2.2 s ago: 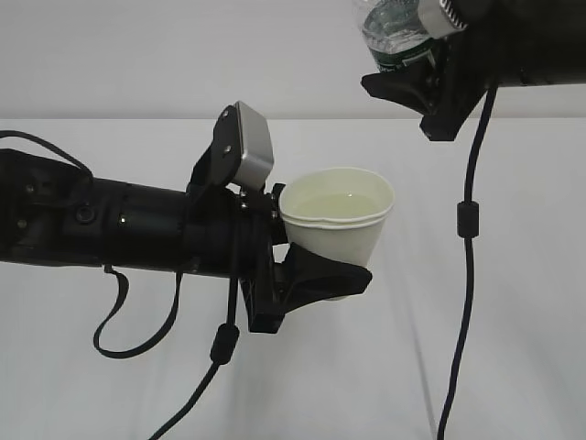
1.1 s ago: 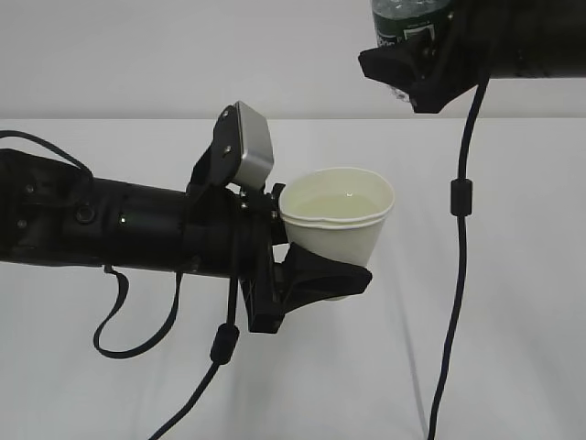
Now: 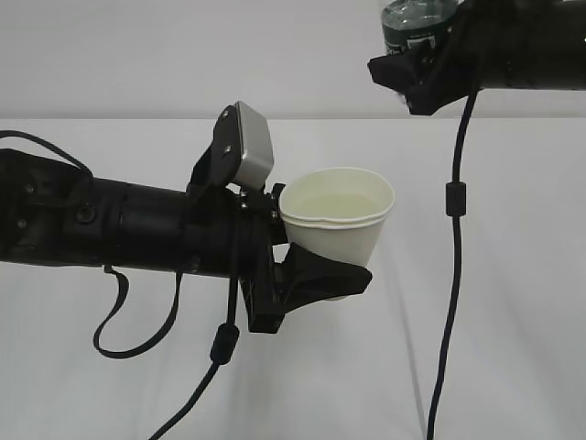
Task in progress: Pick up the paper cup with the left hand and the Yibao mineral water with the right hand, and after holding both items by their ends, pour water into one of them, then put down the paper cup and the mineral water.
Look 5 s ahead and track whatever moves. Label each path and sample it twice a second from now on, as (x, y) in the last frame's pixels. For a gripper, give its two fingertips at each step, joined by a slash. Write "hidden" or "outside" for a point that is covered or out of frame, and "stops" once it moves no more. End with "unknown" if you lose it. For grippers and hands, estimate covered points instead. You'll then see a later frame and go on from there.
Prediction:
clear water bottle with green label: (420, 8) (446, 2) (451, 3) (476, 7) (492, 32) (504, 39) (514, 44) (517, 59) (506, 84) (494, 105) (486, 122)
robot's right gripper: (377, 71)/(408, 41) (403, 60)/(436, 34) (405, 54)/(438, 30) (421, 58)/(455, 39) (448, 68)/(483, 53) (451, 79)/(486, 66) (469, 68)/(507, 58) (469, 89)/(506, 80) (461, 111)/(497, 104) (451, 136)/(484, 130) (442, 148)/(475, 142)

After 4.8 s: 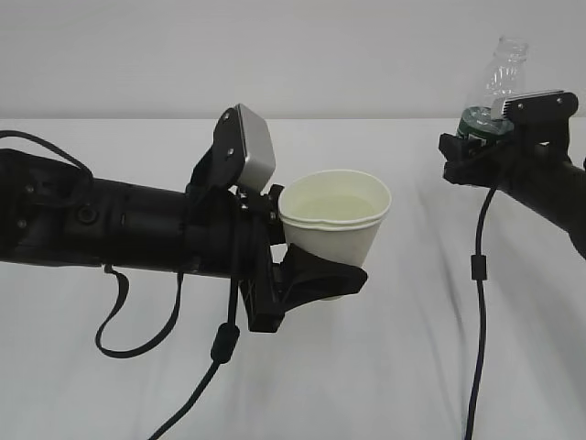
clear water bottle with green label: (488, 115) (481, 134) (477, 150) (473, 165) (469, 178) (467, 180) (468, 179) (468, 180) (466, 181) stops
robot's right gripper: (445, 142)/(478, 136) (438, 156)/(469, 150) (434, 168)/(465, 162) (430, 181)/(461, 174) (430, 196)/(460, 189) (429, 197)/(459, 189) (429, 196)/(460, 189) (427, 198)/(463, 191) (428, 215)/(464, 209) (424, 217)/(460, 212) (420, 214)/(460, 207)

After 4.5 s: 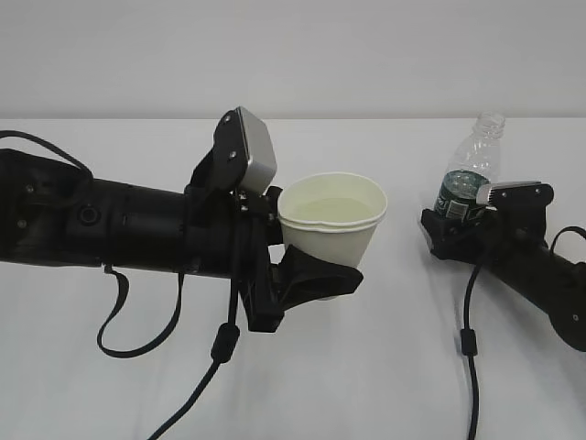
robot's right gripper: (424, 217)/(460, 212) (420, 214)/(460, 207) (416, 216)/(456, 209) (421, 214)/(463, 203) (424, 205)/(466, 193) (427, 207)/(470, 195) (433, 209)/(479, 195) (441, 204)/(488, 190) (450, 195)/(499, 182) (470, 176)/(522, 166) (492, 164)/(548, 156)

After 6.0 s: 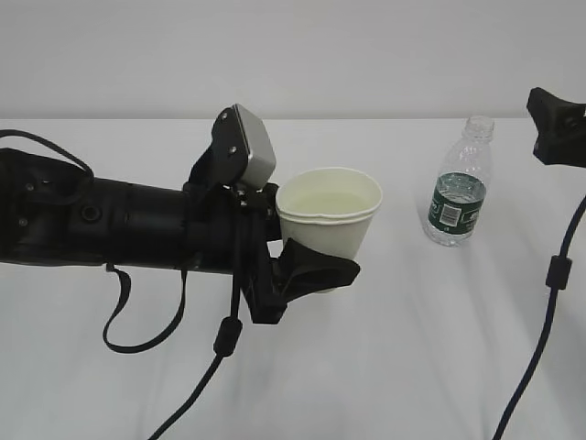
white paper cup: (327, 226) (323, 219) (323, 219) (323, 219) (323, 219) (321, 210) (319, 200) (315, 188) (304, 181) (276, 167) (238, 147)
robot's left gripper: (334, 235)/(351, 269) (329, 228)/(348, 260) (329, 228)/(348, 260) (329, 228)/(348, 260) (329, 228)/(347, 260) (329, 228)/(347, 260) (328, 219)/(348, 248) (323, 199)/(346, 225) (311, 198)/(336, 220) (286, 178)/(312, 195) (243, 159)/(270, 172)
robot's right gripper: (536, 100)/outside (548, 92)/outside (570, 79)/outside outside outside outside outside outside outside outside outside

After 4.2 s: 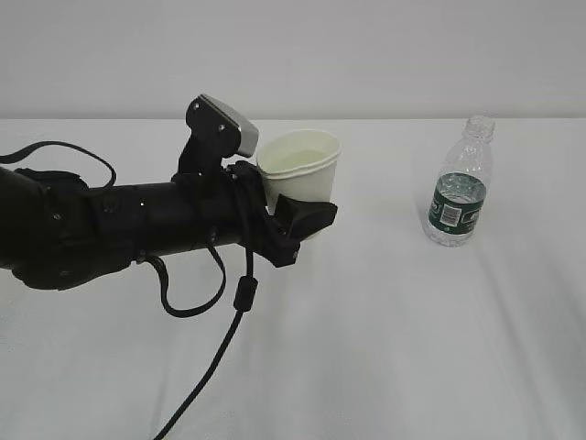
white paper cup: (299, 181) (260, 158) (227, 143) (199, 138) (173, 138) (145, 129) (120, 123) (117, 124) (124, 146) (125, 151) (126, 158)
robot's left gripper: (303, 191)/(329, 211) (267, 169)/(293, 185) (232, 155)/(259, 167) (205, 145)/(232, 155) (180, 151)/(207, 158) (149, 142)/(177, 147) (122, 137)/(151, 140) (118, 134)/(148, 138) (125, 158)/(154, 161) (126, 161)/(154, 165) (128, 169)/(155, 173)

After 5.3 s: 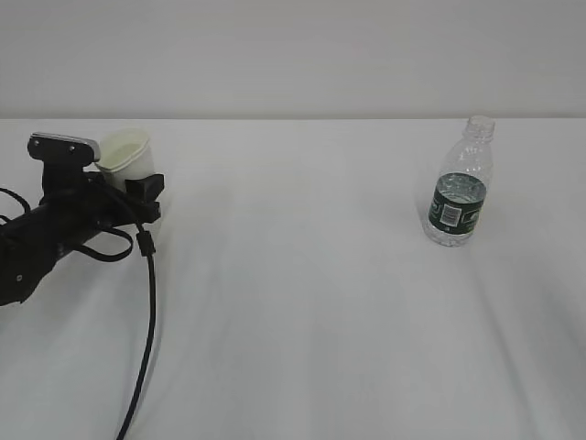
white paper cup: (129, 166) (128, 182) (130, 187) (131, 192) (132, 196) (134, 198) stops
robot's left gripper: (129, 176)/(157, 181) (129, 190)/(156, 193) (129, 194)/(156, 197) (131, 205)/(158, 208) (131, 205)/(158, 209) (129, 204)/(163, 210) (129, 204)/(163, 211) (125, 210)/(160, 218) (122, 199)/(158, 207) (120, 199)/(156, 207) (123, 198)/(161, 208)

